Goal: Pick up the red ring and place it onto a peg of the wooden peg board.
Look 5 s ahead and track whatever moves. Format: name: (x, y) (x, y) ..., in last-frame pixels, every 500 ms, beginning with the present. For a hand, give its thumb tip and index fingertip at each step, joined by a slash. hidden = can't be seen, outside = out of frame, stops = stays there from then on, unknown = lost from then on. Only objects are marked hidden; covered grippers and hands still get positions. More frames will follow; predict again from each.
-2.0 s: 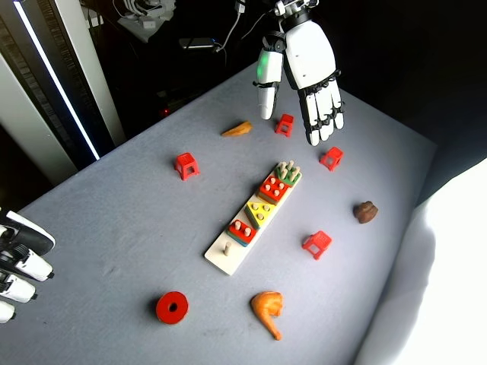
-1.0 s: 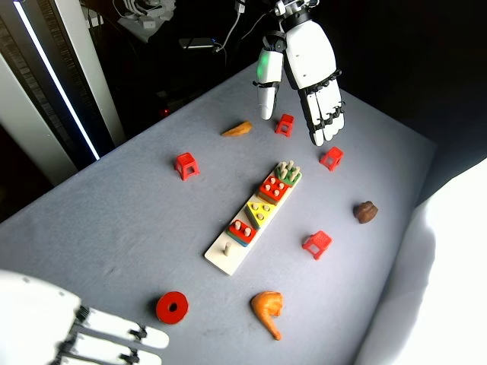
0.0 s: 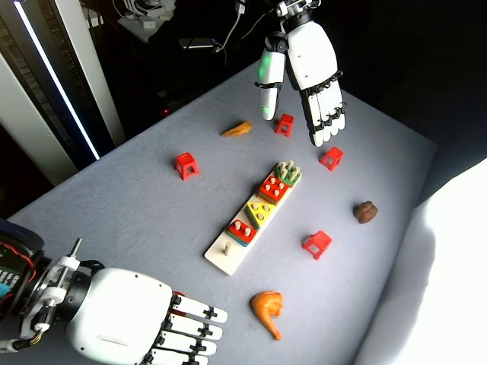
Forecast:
left robot hand: (147, 312)/(225, 317) (153, 311)/(216, 315) (159, 308)/(199, 304) (163, 303)/(195, 300) (209, 249)/(241, 245) (214, 236)/(246, 230) (219, 237)/(251, 231) (218, 239)/(250, 233) (215, 240)/(247, 234) stops

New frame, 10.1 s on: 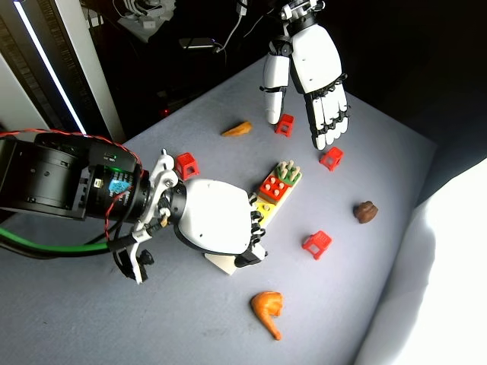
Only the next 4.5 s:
wooden peg board: (253, 218) (254, 218) (255, 218) (258, 219) (258, 219) (269, 221) (272, 221) stops
left robot hand: (213, 230)/(245, 224) (215, 234)/(247, 227) (216, 236)/(248, 229) (219, 237)/(252, 230) (218, 237)/(254, 230) (216, 237)/(267, 231) (216, 236)/(270, 231) (221, 224)/(279, 222) (188, 206)/(253, 217) (88, 209)/(157, 239)

